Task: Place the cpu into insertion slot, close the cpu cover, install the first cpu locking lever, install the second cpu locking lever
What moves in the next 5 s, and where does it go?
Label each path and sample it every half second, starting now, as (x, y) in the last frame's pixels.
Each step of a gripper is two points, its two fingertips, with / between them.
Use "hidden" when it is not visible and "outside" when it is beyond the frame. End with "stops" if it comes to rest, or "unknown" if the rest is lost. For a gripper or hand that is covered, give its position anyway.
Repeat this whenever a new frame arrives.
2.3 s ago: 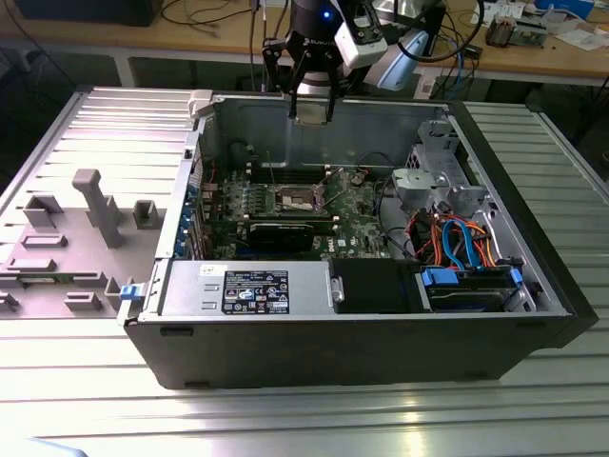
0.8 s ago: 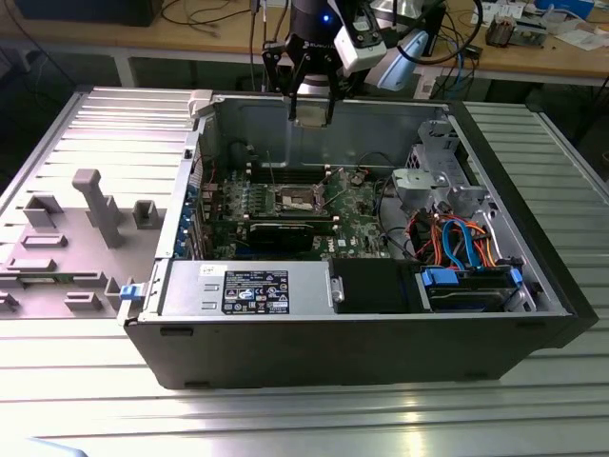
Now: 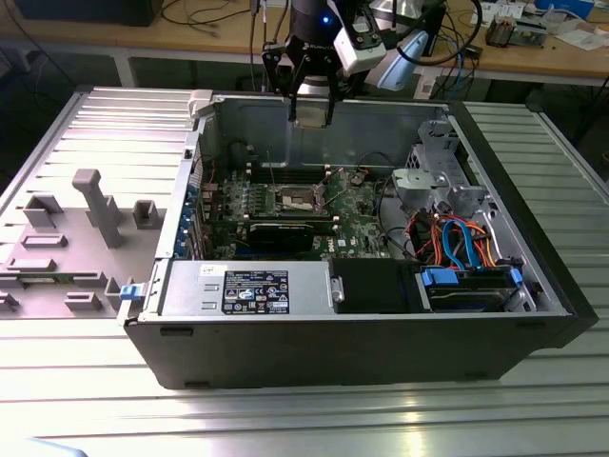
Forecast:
square silver CPU: (310, 118) (310, 119) (310, 121) (309, 122) (309, 123) (308, 125) (308, 125) (308, 127) (306, 131) (305, 133) (304, 136)
gripper: (325, 121)/(295, 119) (325, 123)/(294, 121) (324, 125)/(294, 123) (324, 126)/(293, 124) (323, 127)/(293, 125) (323, 128)/(293, 126) (322, 129)/(292, 127) (322, 129)/(292, 127) (320, 135)/(290, 133) stops

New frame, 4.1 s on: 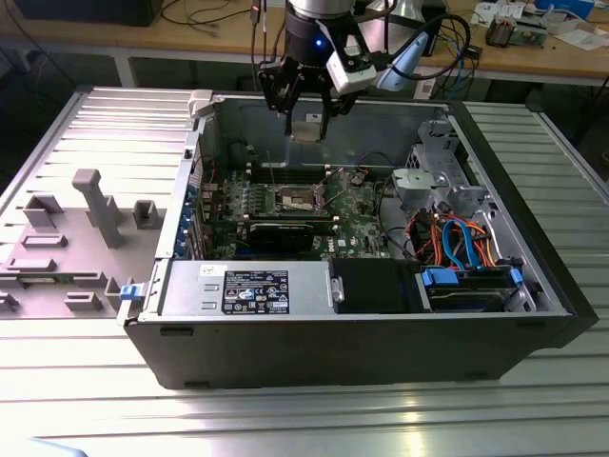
square silver CPU: (305, 131) (305, 134) (304, 136) (303, 139) (302, 141) (302, 143) (302, 144) stops
gripper: (320, 135)/(290, 133) (319, 137)/(289, 135) (318, 140)/(288, 138) (316, 142)/(287, 140) (316, 144)/(287, 142) (316, 145)/(287, 143) (316, 147)/(287, 146) stops

